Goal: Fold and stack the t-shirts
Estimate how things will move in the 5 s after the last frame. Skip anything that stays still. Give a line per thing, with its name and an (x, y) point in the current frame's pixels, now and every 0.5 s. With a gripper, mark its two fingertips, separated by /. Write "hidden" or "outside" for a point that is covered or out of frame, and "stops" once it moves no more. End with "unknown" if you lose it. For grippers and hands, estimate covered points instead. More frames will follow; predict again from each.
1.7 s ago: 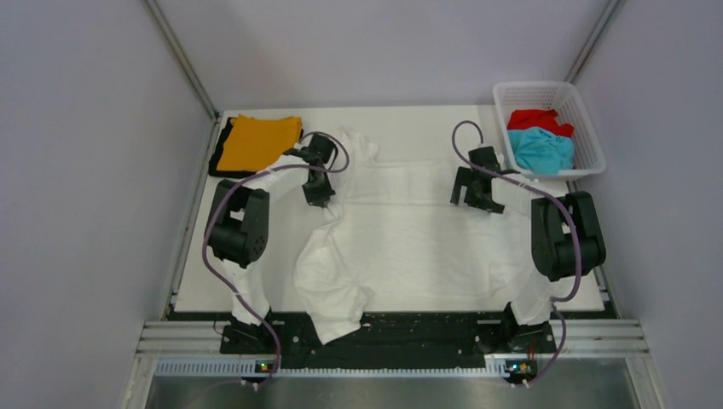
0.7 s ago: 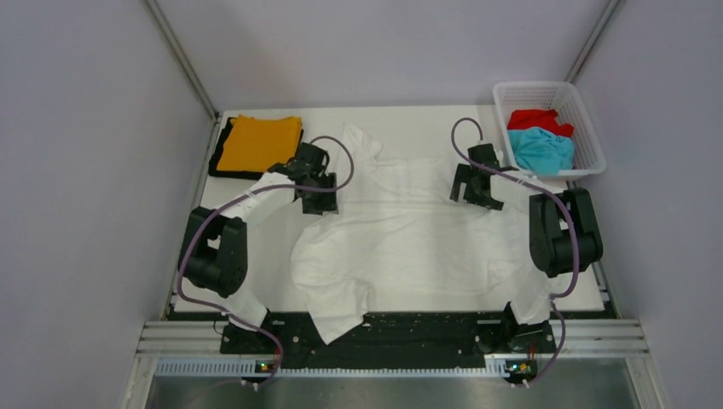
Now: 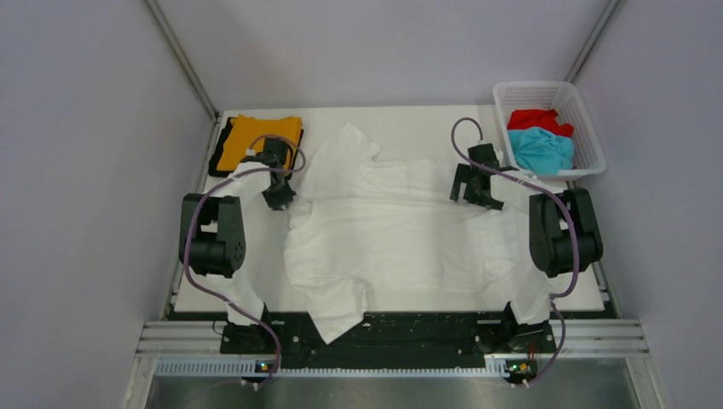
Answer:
white t-shirt: (400, 232) (398, 223) (397, 214) (395, 204) (395, 203) (395, 201) (397, 205) (398, 208) stops
robot's left gripper: (283, 209)/(288, 207) (286, 203)/(308, 191) (312, 205)/(333, 196) (329, 164)/(349, 154) (299, 179)/(327, 167) (303, 224)/(330, 211) (295, 254)/(324, 240) (308, 240)/(338, 229) (315, 257)/(342, 244) (308, 260)/(337, 249) (325, 300)/(351, 302)
robot's right gripper: (458, 199)/(489, 206) (458, 199)/(489, 206) (458, 198)/(488, 205) (462, 177)/(491, 183) (465, 185)/(496, 193) (465, 203)/(496, 212) (476, 204)/(506, 217) (449, 221)/(480, 230) (486, 240)/(515, 260) (514, 236)/(538, 264) (512, 234)/(537, 261)

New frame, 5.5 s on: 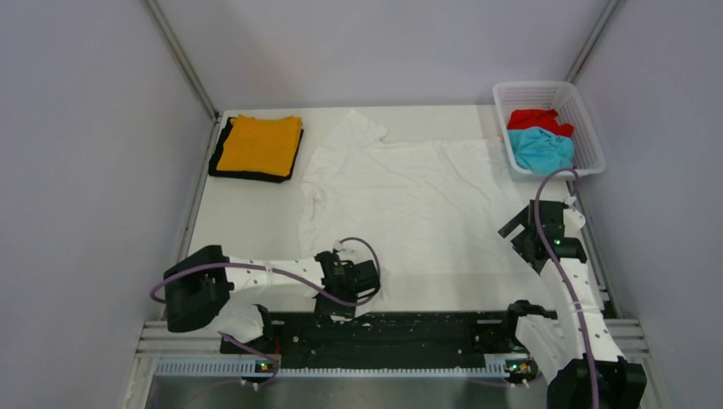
white t-shirt: (402, 210) (402, 211) (402, 212) (402, 213) (403, 211) (405, 205) (406, 196) stops
robot's left gripper: (328, 313)/(345, 316) (344, 311)/(344, 311) (334, 324)/(334, 324) (345, 316)/(345, 316) (348, 298)/(348, 298) (350, 251)/(350, 251) (343, 221)/(343, 221) (338, 197)/(338, 197) (313, 179)/(340, 167) (337, 207)/(363, 196) (331, 173)/(357, 164)
robot's right gripper: (508, 235)/(534, 261) (510, 240)/(533, 267) (508, 259)/(523, 287) (514, 270)/(517, 274) (515, 260)/(515, 261) (511, 235)/(512, 235) (510, 209)/(510, 209) (506, 196)/(507, 197) (480, 178)/(507, 193) (459, 200)/(488, 213) (463, 200)/(492, 213)

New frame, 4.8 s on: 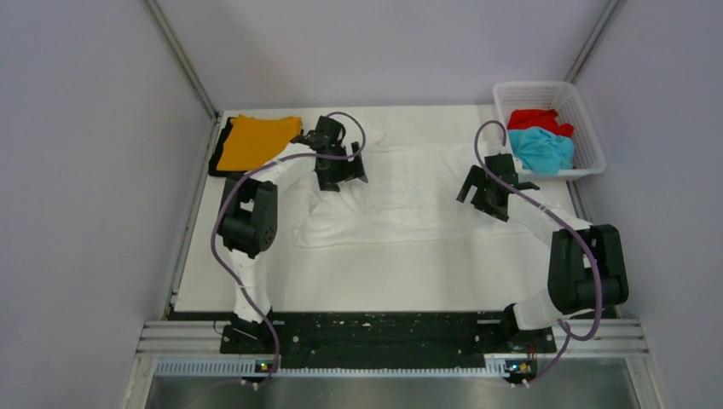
white t-shirt: (406, 192) (406, 192) (406, 192) (403, 213) (400, 238) (398, 245) stops
robot's left gripper: (339, 190)/(366, 181) (324, 176)/(351, 166) (328, 213)/(355, 201) (319, 247)/(345, 233) (306, 276)/(334, 260) (293, 288)/(320, 270) (290, 250)/(320, 233) (316, 157)/(346, 146) (324, 145)/(350, 139) (336, 155)/(344, 153) (339, 163)/(339, 163)
robot's right gripper: (461, 200)/(490, 212) (460, 203)/(489, 214) (455, 206)/(483, 216) (463, 232)/(492, 246) (459, 253)/(487, 270) (458, 259)/(484, 278) (468, 219)/(497, 236) (470, 193)/(502, 206) (467, 196)/(499, 206) (467, 198)/(497, 209) (474, 198)/(505, 209)

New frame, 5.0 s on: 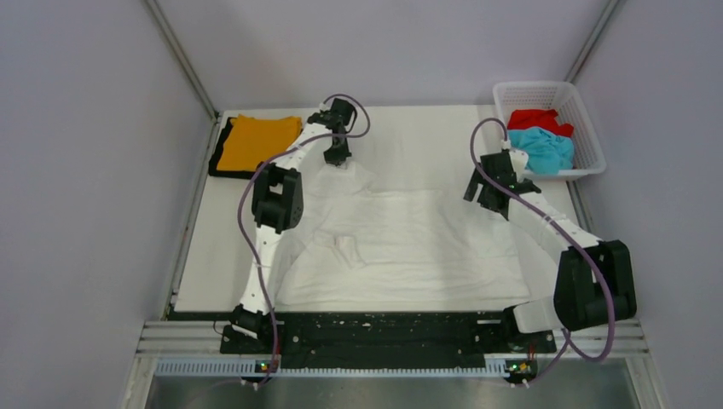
white t-shirt: (398, 245) (398, 245) (398, 245) (399, 251) (400, 257) (401, 263) (401, 265) (401, 265) (403, 255) (398, 220) (381, 204)
robot's left gripper: (338, 165)/(338, 165) (339, 163)/(339, 163) (341, 175)/(341, 175) (337, 182)/(337, 182) (337, 203)/(337, 203) (326, 236)/(326, 236) (312, 275)/(318, 274) (304, 266)/(336, 255) (324, 236)/(349, 220) (382, 141)/(397, 122) (390, 132)/(402, 113)
robot's right gripper: (476, 196)/(507, 207) (481, 177)/(507, 184) (492, 191)/(506, 196) (498, 192)/(499, 192) (501, 204)/(502, 204) (512, 217)/(513, 217) (508, 228)/(522, 233) (477, 220)/(510, 232) (446, 231)/(475, 239) (408, 267)/(433, 267) (411, 263)/(438, 261)

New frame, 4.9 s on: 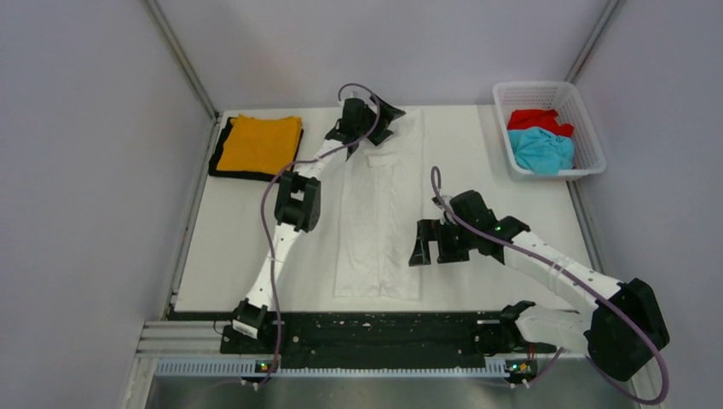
white t-shirt: (381, 204) (381, 204) (381, 204) (381, 204) (381, 204) (382, 185) (382, 171) stops
robot's left gripper: (390, 132)/(402, 113) (368, 125)/(390, 110) (316, 270)/(344, 259) (336, 294)/(343, 291) (342, 293)/(342, 293) (351, 230)/(351, 230) (351, 175)/(351, 175) (352, 166)/(352, 166) (341, 172)/(365, 162) (327, 226)/(350, 214) (339, 223)/(348, 218)
robot's right gripper: (410, 263)/(436, 261) (415, 264)/(442, 263) (402, 294)/(427, 287) (406, 294)/(421, 292) (415, 295)/(415, 295) (407, 238)/(408, 238) (410, 189)/(411, 189) (411, 177)/(411, 177) (398, 174)/(426, 178) (410, 216)/(436, 223) (408, 217)/(429, 225)

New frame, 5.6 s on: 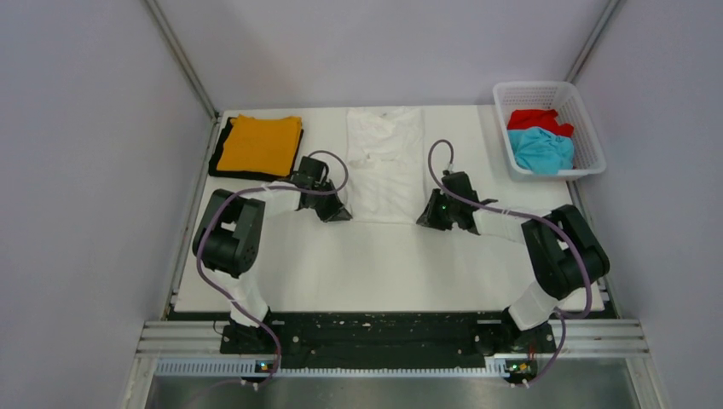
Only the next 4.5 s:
white t-shirt: (384, 166) (383, 175) (378, 206) (378, 199) (378, 185) (378, 183) (381, 181) (381, 181) (373, 180) (347, 179)
robot's left gripper: (350, 218)/(350, 218) (347, 233)/(347, 233) (335, 247)/(335, 247) (328, 193)/(328, 193) (333, 152)/(333, 152) (339, 150)/(339, 150) (321, 156)/(347, 145) (331, 186)/(354, 180) (351, 183)/(351, 183) (316, 171)/(316, 171)
robot's right gripper: (418, 222)/(421, 223) (421, 230)/(421, 230) (424, 251)/(425, 251) (424, 189)/(424, 189) (424, 155)/(424, 155) (421, 154)/(421, 154) (414, 147)/(441, 153) (444, 152)/(474, 160) (468, 151)/(500, 162) (482, 151)/(515, 163)

